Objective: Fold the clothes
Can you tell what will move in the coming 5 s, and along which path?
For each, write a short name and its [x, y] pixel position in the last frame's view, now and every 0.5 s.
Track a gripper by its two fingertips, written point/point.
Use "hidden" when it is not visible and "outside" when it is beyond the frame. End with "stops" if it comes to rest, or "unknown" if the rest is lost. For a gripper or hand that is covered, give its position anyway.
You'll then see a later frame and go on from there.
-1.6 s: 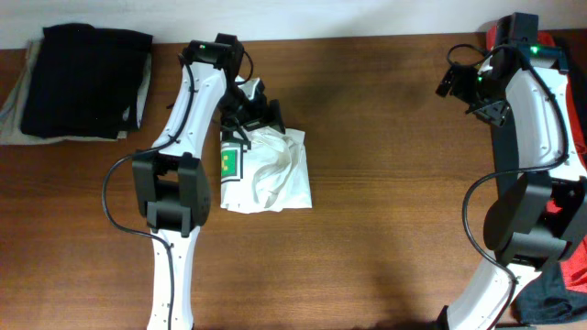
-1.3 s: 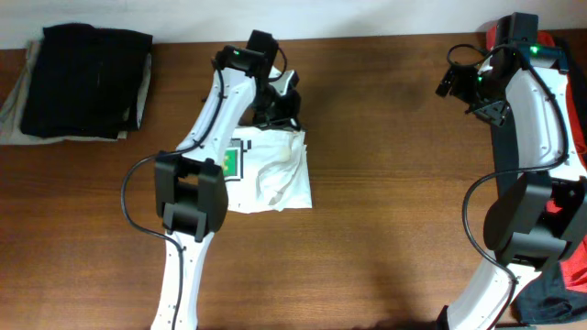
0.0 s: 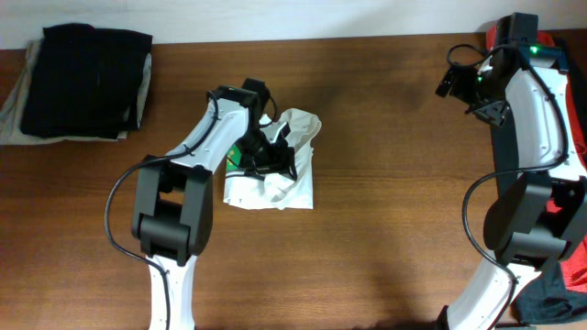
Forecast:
white T-shirt with green print: [271, 163] [276, 165] [276, 165] [276, 165] [276, 165] [261, 149] [193, 98] [113, 65] [92, 78] stops
robot's left gripper: [272, 179]/[297, 176] [317, 193]/[339, 197] [292, 142]/[318, 144] [263, 119]/[307, 126] [204, 157]/[236, 147] [255, 162]/[268, 159] [175, 69]/[177, 69] [86, 52]/[88, 51] [21, 88]/[65, 73] [70, 117]/[80, 113] [76, 121]/[113, 91]

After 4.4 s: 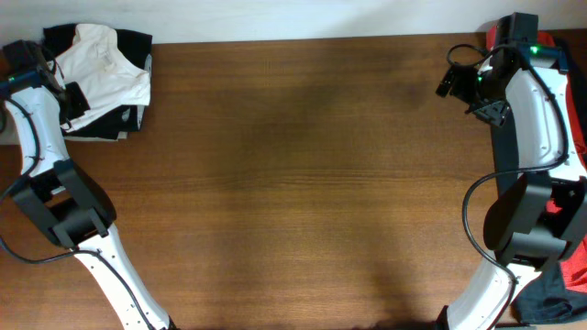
robot's left gripper: [72, 114]/[78, 111] [54, 103]/[94, 75] [114, 113]/[157, 92] [110, 114]/[154, 94] [109, 114]/[153, 94] [109, 114]/[153, 94] [109, 114]/[153, 94] [160, 95]/[211, 90] [157, 190]/[210, 197] [153, 197]/[204, 201] [153, 210]/[203, 209]
robot's right gripper: [439, 94]/[476, 115] [439, 93]/[476, 114] [463, 134]/[514, 158] [475, 181]/[533, 201] [439, 225]/[489, 229] [416, 197]/[461, 196] stops

